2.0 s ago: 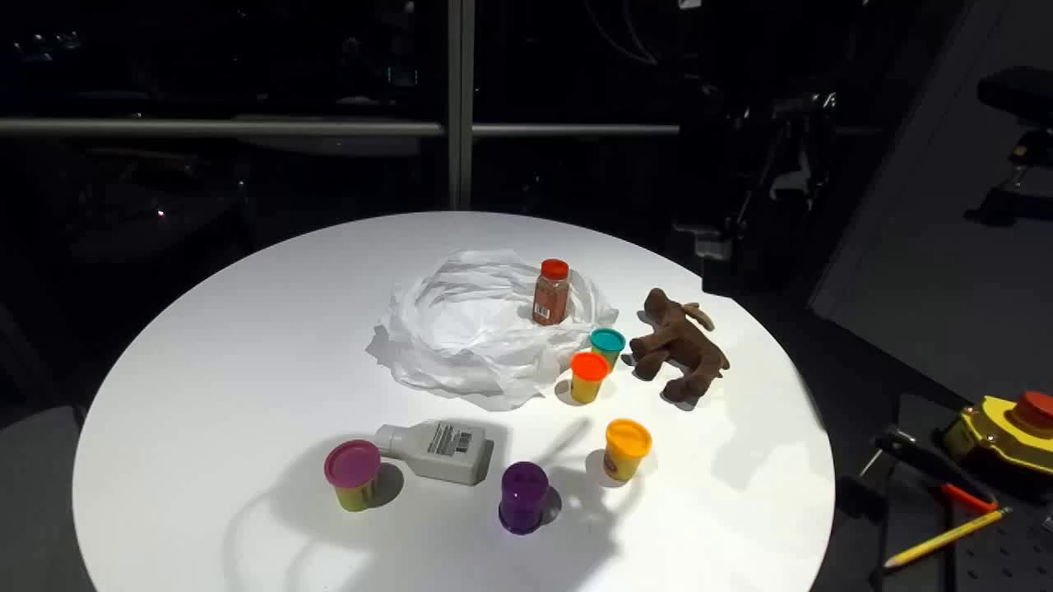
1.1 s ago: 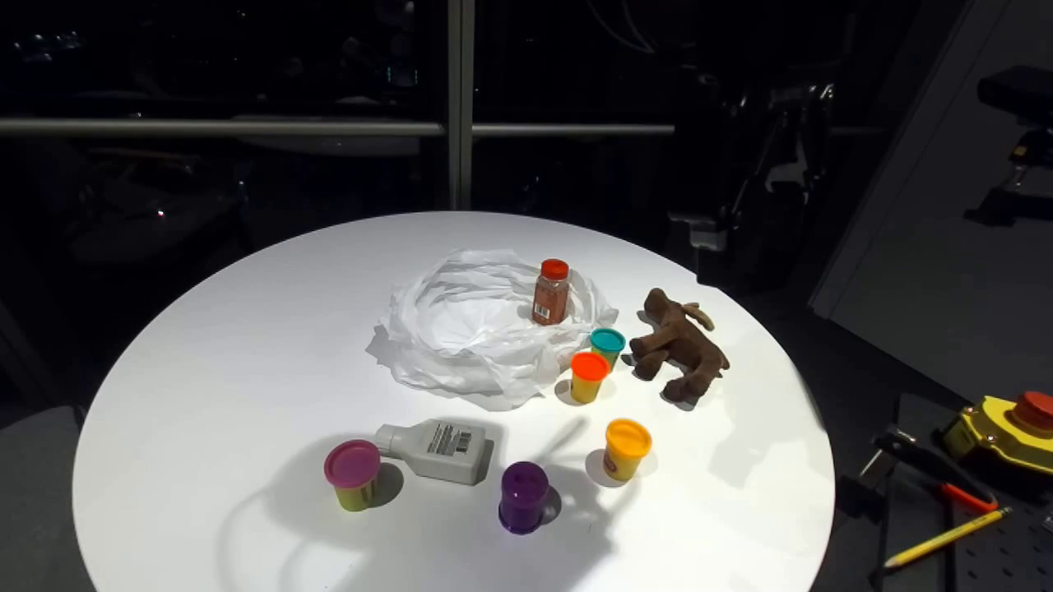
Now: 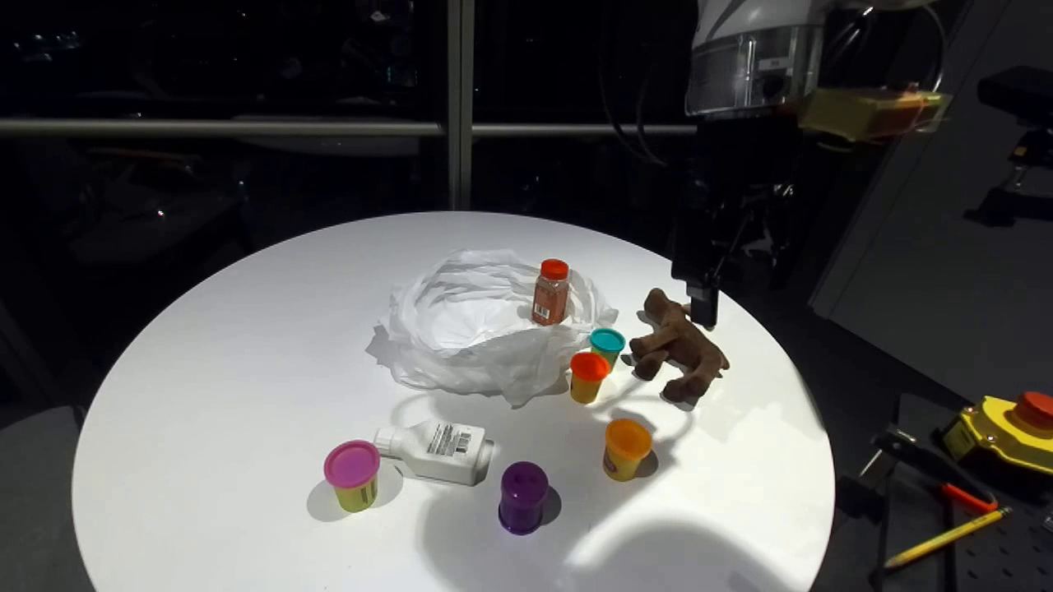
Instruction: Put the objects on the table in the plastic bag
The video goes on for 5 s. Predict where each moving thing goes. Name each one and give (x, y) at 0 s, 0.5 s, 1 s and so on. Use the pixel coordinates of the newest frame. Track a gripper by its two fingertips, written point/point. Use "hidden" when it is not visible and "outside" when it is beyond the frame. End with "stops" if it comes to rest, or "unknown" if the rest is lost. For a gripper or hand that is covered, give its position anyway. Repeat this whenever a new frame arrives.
yellow tub with red lid: (587, 377) (587, 377) (587, 377) (587, 377) (588, 377) (590, 377) (606, 356) (562, 299) (497, 271) (471, 283) (467, 290)
gripper: (755, 295)/(707, 322) (708, 363)/(661, 386) (649, 383)/(599, 403) (625, 373)/(575, 393) (616, 365)/(567, 383) (605, 373)/(578, 383) (629, 360)/(600, 374) (579, 282)/(543, 291) (512, 269)/(475, 273) (488, 284)/(455, 288) (486, 299)/(455, 305)

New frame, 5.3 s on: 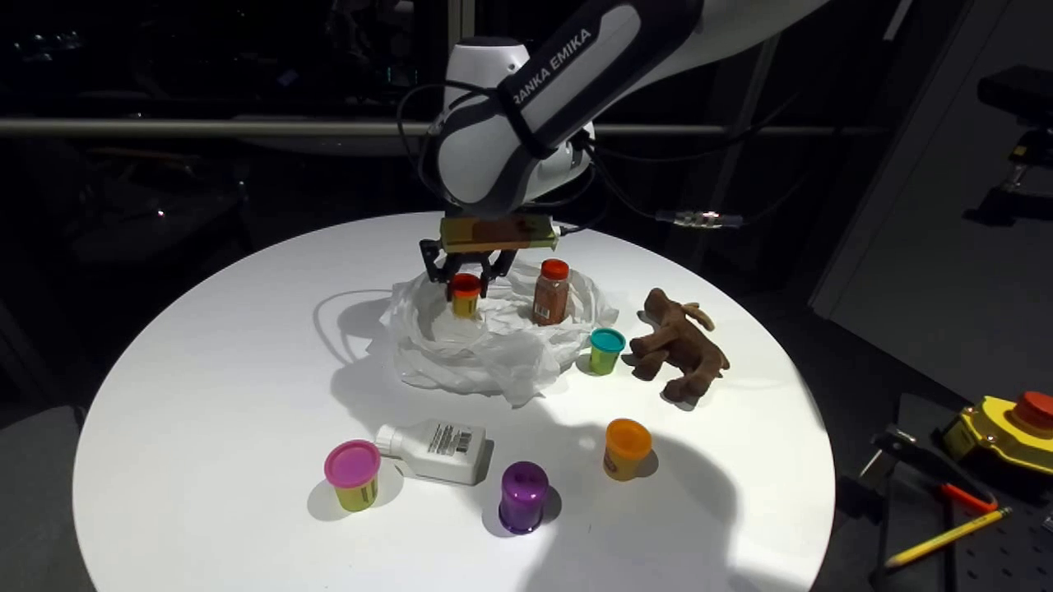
yellow tub with orange lid: (625, 449) (625, 449) (625, 449) (625, 449) (625, 449) (625, 449) (625, 449) (626, 450) (626, 451) (630, 435) (637, 400)
gripper: (482, 294)/(452, 297) (500, 283)/(451, 286) (509, 260)/(453, 262) (572, 277)/(517, 288) (662, 365)/(610, 392) (719, 468)/(674, 510) (688, 449)/(647, 496) (676, 429)/(636, 471) (652, 424)/(609, 464) (633, 430)/(607, 453) (643, 399)/(619, 419)

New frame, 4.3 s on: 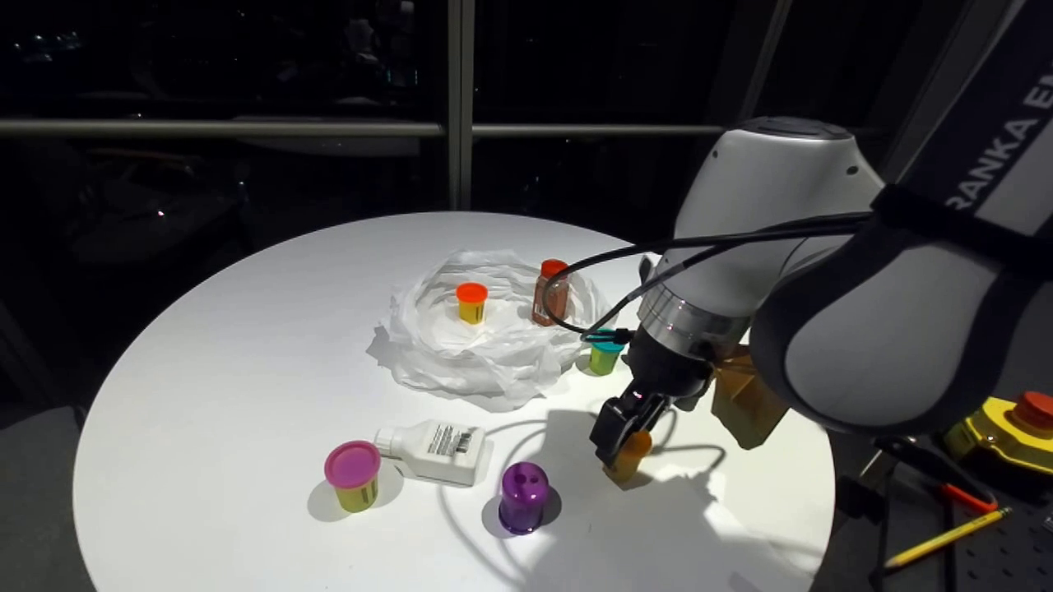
yellow tub with orange lid: (627, 452) (634, 416) (616, 379) (560, 341) (504, 303) (479, 302) (466, 314) (453, 323) stops
gripper: (642, 426)/(605, 460) (640, 429)/(618, 449) (615, 331)/(588, 349) (527, 288)/(494, 299) (508, 295)/(478, 302) (485, 287)/(454, 289) (478, 310)/(449, 313) (467, 323)/(439, 327) (463, 318)/(414, 324) (489, 283)/(428, 291) (608, 300)/(567, 332)

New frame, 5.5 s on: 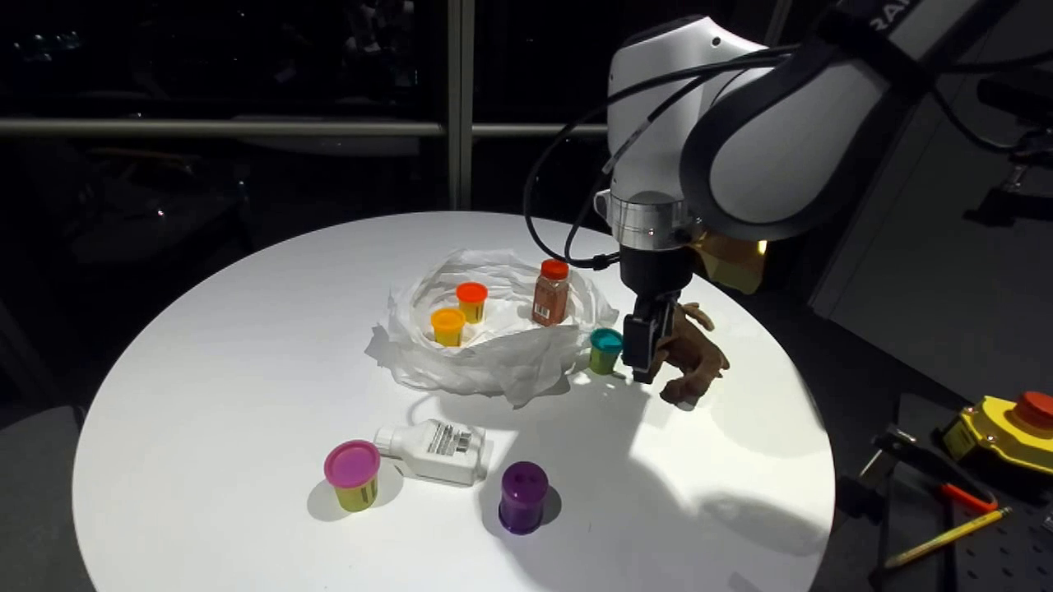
green tub with teal lid: (605, 350) (605, 350) (605, 350) (605, 351) (605, 351) (605, 352) (610, 330) (615, 306) (597, 293) (560, 291) (523, 288)
gripper: (663, 334)/(645, 378) (664, 329)/(645, 368) (641, 339)/(616, 373) (628, 332)/(602, 365) (625, 327)/(598, 358) (619, 334)/(596, 360) (619, 342)/(604, 360) (645, 309)/(628, 327) (594, 275)/(570, 291) (527, 282)/(501, 296) (524, 274)/(499, 287)

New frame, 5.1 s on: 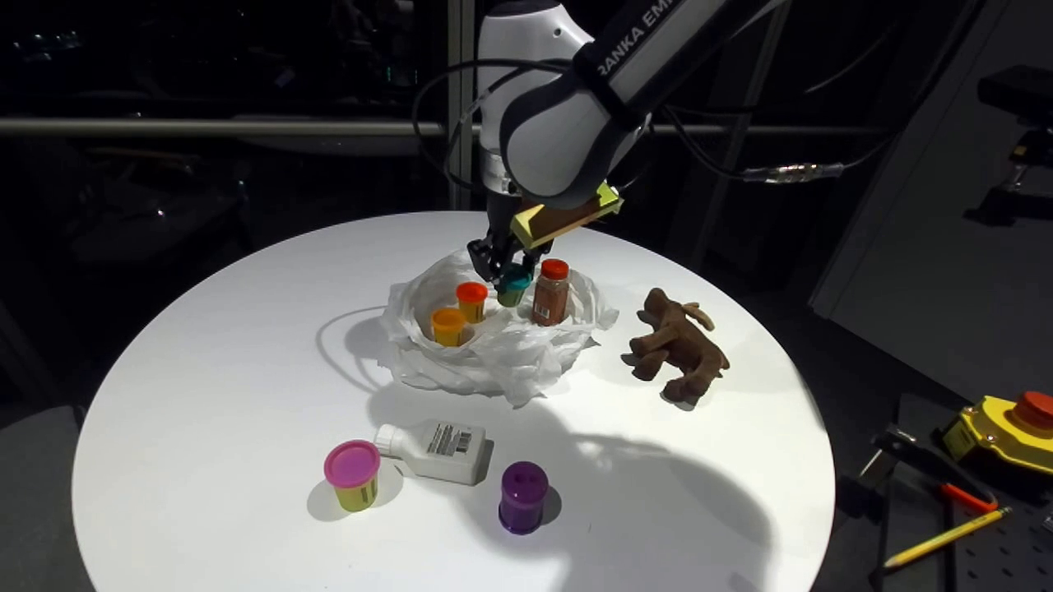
purple shaker: (523, 497) (523, 497) (523, 497) (523, 497) (523, 497) (523, 497) (523, 497) (523, 497) (524, 495) (526, 494) (520, 433)
gripper: (527, 277)/(502, 290) (528, 288)/(504, 300) (529, 277)/(491, 295) (513, 245)/(465, 261) (512, 246)/(450, 258) (575, 380)/(510, 413) (578, 466)/(517, 523) (577, 459)/(524, 521) (567, 474)/(515, 538) (544, 460)/(501, 508) (539, 454)/(511, 482)

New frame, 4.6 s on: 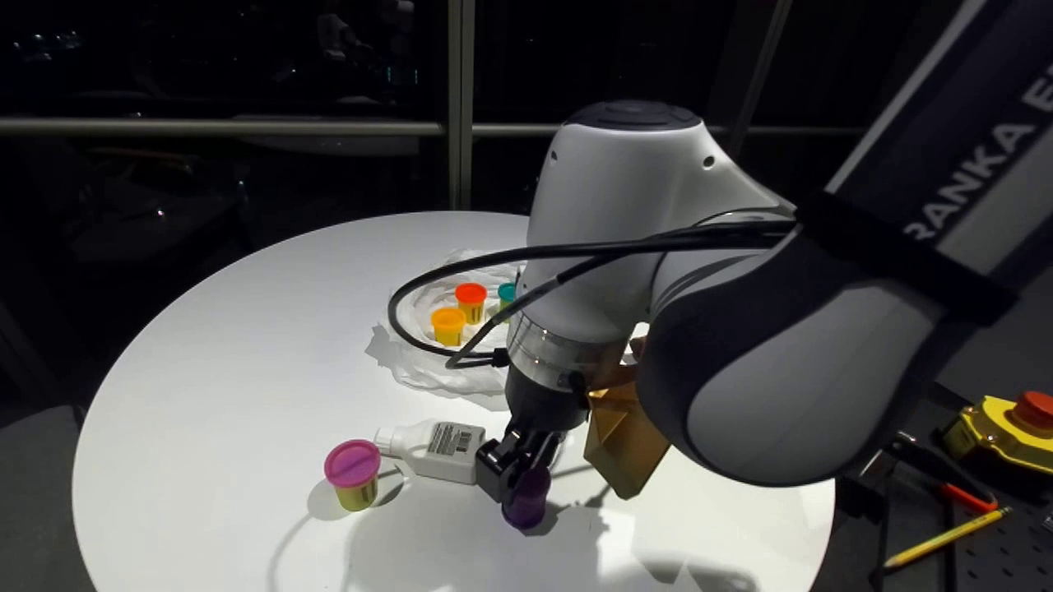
purple shaker: (526, 493) (518, 418) (509, 343) (505, 297) (508, 310) (514, 328) (522, 344) (522, 344) hidden hidden hidden
gripper: (540, 460)/(503, 500) (541, 448)/(513, 475) (518, 325)/(485, 342) (519, 271)/(488, 280) (521, 284)/(491, 290) (529, 319)/(501, 324) (536, 328)/(494, 337) (510, 295)/(451, 306) (514, 381)/(450, 419) (500, 448)/(443, 520) (438, 447)/(370, 525)

